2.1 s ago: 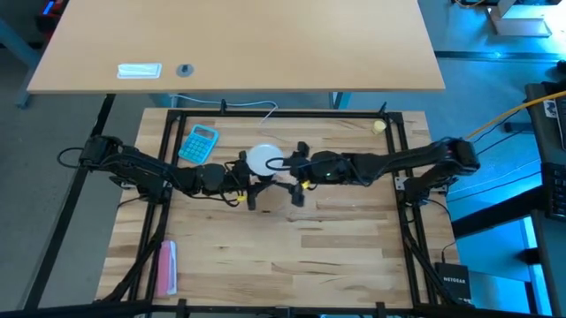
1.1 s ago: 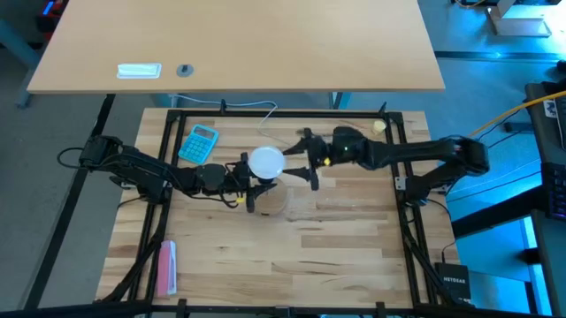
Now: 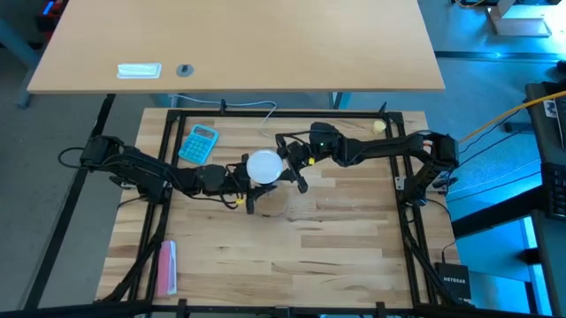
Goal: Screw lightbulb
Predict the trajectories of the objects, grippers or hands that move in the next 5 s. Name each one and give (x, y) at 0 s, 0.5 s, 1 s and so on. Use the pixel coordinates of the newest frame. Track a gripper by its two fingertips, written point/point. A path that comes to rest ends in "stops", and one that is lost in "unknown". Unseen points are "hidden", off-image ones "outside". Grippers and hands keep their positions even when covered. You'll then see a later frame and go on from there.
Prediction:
white light bulb: (264, 167) (258, 164) (252, 160) (260, 169) (262, 167) (265, 166) (265, 165) (263, 166) (266, 172) (268, 178) (266, 174)
robot's left gripper: (275, 176)/(277, 185) (272, 170)/(275, 179) (271, 170)/(274, 178) (274, 179)/(276, 189) (275, 179)/(276, 188) (274, 175)/(276, 184) (269, 168)/(273, 177) (270, 168)/(274, 177) (279, 190)/(278, 200) (279, 191)/(278, 201) (274, 174)/(276, 183)
robot's right gripper: (265, 179)/(262, 171) (260, 172)/(261, 164) (264, 169)/(264, 169) (274, 183)/(268, 168) (261, 192)/(254, 178) (260, 180)/(258, 172) (254, 171)/(257, 163) (262, 187)/(264, 164) (265, 203)/(258, 182) (262, 200)/(258, 191) (257, 177)/(260, 167)

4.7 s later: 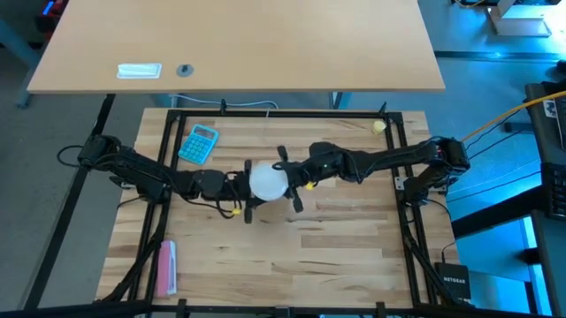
round wooden lamp base with socket: (268, 203) (266, 197) (268, 201) (267, 210) (267, 208) (266, 197) (267, 201) (268, 213) (265, 215) (263, 208) (264, 198)
robot's left gripper: (278, 185)/(279, 195) (276, 174)/(279, 183) (276, 177)/(278, 187) (280, 191)/(279, 201) (280, 196)/(278, 206) (274, 174)/(277, 184) (273, 176)/(276, 186) (277, 194)/(276, 204) (277, 198)/(274, 207) (278, 192)/(277, 202) (270, 173)/(274, 182)
robot's right gripper: (260, 193)/(258, 184) (257, 175)/(260, 166) (276, 191)/(277, 164) (268, 210)/(258, 189) (262, 203)/(258, 194) (256, 172)/(259, 163) (261, 186)/(263, 167) (279, 207)/(271, 182) (266, 215)/(256, 197) (263, 195)/(260, 186) (258, 173)/(260, 164)

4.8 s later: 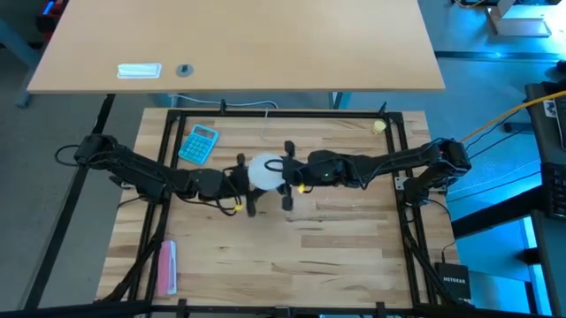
white light bulb: (267, 172) (267, 169) (268, 178) (270, 186) (271, 187) (267, 167) (265, 167) (268, 183) (270, 188) (271, 188) (269, 176)
round wooden lamp base with socket: (264, 199) (264, 196) (264, 203) (264, 210) (263, 211) (264, 195) (264, 195) (264, 208) (262, 217) (262, 213) (264, 203)
robot's left gripper: (275, 178)/(277, 187) (270, 171)/(273, 181) (272, 177)/(275, 186) (278, 196)/(275, 205) (277, 196)/(275, 205) (273, 176)/(276, 185) (270, 172)/(274, 181) (276, 188)/(277, 198) (277, 203)/(273, 212) (277, 201)/(273, 210) (273, 177)/(276, 187)
robot's right gripper: (258, 177)/(259, 168) (257, 175)/(258, 166) (280, 191)/(278, 165) (266, 213)/(255, 191) (261, 202)/(257, 193) (256, 174)/(257, 165) (255, 175)/(256, 165) (280, 204)/(273, 177) (269, 217)/(257, 191) (264, 205)/(260, 195) (260, 176)/(262, 166)

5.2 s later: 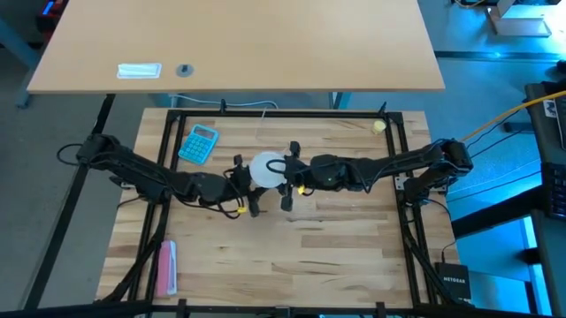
white light bulb: (268, 170) (270, 172) (271, 178) (274, 186) (274, 186) (271, 184) (268, 172) (268, 172) (268, 175) (265, 174) (260, 173)
round wooden lamp base with socket: (264, 197) (266, 199) (266, 205) (265, 214) (264, 213) (264, 211) (265, 200) stops
robot's left gripper: (272, 175)/(275, 185) (272, 176)/(275, 186) (277, 187)/(278, 196) (278, 202)/(275, 211) (278, 199)/(275, 208) (278, 198)/(276, 207) (275, 180)/(277, 189) (277, 180)/(280, 189) (276, 181)/(279, 190) (271, 180)/(274, 188) (269, 180)/(273, 195)
robot's right gripper: (260, 173)/(263, 163) (263, 192)/(263, 170) (282, 205)/(274, 179) (277, 206)/(267, 180) (269, 209)/(260, 191) (264, 197)/(261, 187) (262, 174)/(264, 164) (262, 177)/(264, 167) (281, 194)/(280, 169) (292, 191)/(293, 170) (292, 194)/(293, 173)

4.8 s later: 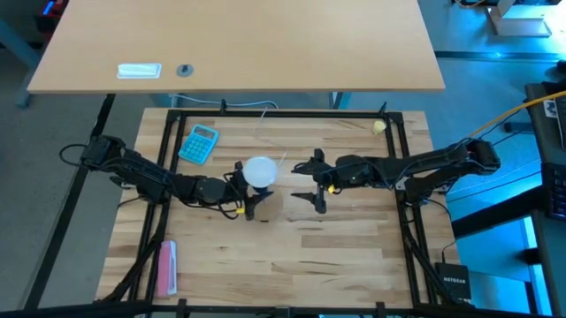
robot's left gripper: (269, 180)/(273, 191) (262, 181)/(266, 197) (246, 173)/(248, 189) (245, 173)/(247, 189) (247, 177)/(248, 194) (260, 176)/(256, 192) (268, 181)/(263, 193) (267, 173)/(268, 180) (265, 167)/(270, 175) (256, 168)/(260, 186) (258, 164)/(253, 180)
robot's right gripper: (291, 193)/(292, 172) (291, 196)/(292, 177) (272, 202)/(274, 183) (254, 197)/(256, 180) (254, 193)/(255, 184) (254, 194)/(255, 185) (254, 193)/(255, 184) (255, 184)/(258, 175) (256, 181)/(258, 173) (255, 183)/(258, 174) (254, 186)/(256, 178)

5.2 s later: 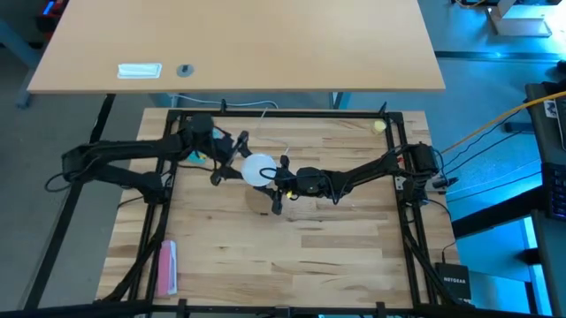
white light bulb: (258, 170) (257, 169) (265, 166) (266, 162) (260, 159) stops
robot's left gripper: (260, 165)/(251, 179) (266, 174)/(254, 185) (269, 173)/(264, 180) (265, 162)/(268, 170) (262, 162)/(268, 172) (261, 161)/(268, 174) (260, 164)/(266, 179) (244, 166)/(248, 181) (252, 172)/(256, 186) (265, 169)/(269, 182) (269, 171)/(272, 178)
robot's right gripper: (254, 186)/(256, 178) (254, 184)/(256, 176) (254, 182)/(257, 174) (256, 177)/(259, 169) (256, 177)/(259, 169) (254, 182)/(261, 165) (261, 185)/(268, 166) (265, 183)/(271, 164) (270, 178)/(277, 159) (270, 175)/(278, 156) (260, 173)/(270, 155)

